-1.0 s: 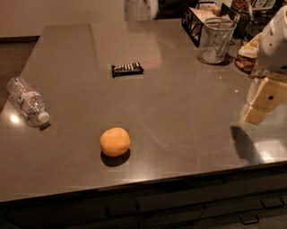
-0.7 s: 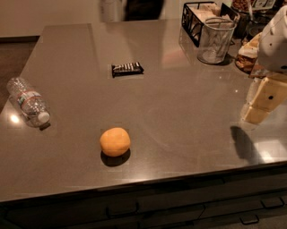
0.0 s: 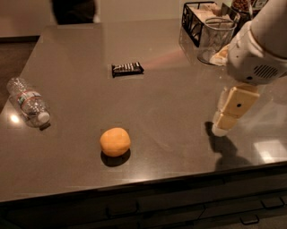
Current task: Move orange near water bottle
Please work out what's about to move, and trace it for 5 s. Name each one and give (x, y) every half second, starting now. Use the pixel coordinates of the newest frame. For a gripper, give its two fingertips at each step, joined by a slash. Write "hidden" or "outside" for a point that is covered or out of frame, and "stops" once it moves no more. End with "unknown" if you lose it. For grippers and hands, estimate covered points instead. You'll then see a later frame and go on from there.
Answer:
orange fruit: (115, 142) (115, 142) (115, 142) (115, 142) (115, 142) (113, 139) (107, 132) (100, 121) (91, 102) (79, 98) (73, 100)
robot gripper with yellow fingers: (218, 133)/(211, 61) (189, 145)/(178, 76) (165, 155)/(149, 87) (146, 167)/(127, 99) (130, 173)/(114, 115) (118, 170)/(105, 125) (110, 153)/(101, 118) (102, 135)/(96, 108) (92, 115)/(88, 91) (79, 110)/(77, 87) (71, 112)/(71, 89)

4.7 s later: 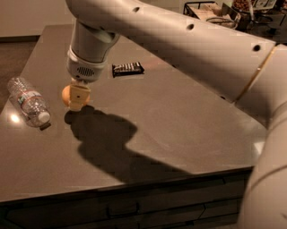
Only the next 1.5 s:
orange fruit: (76, 96) (71, 102) (68, 104) (68, 104)
robot gripper with yellow fingers: (75, 108)/(74, 85) (69, 114)/(70, 91) (66, 116)/(67, 93) (65, 126)/(67, 85)

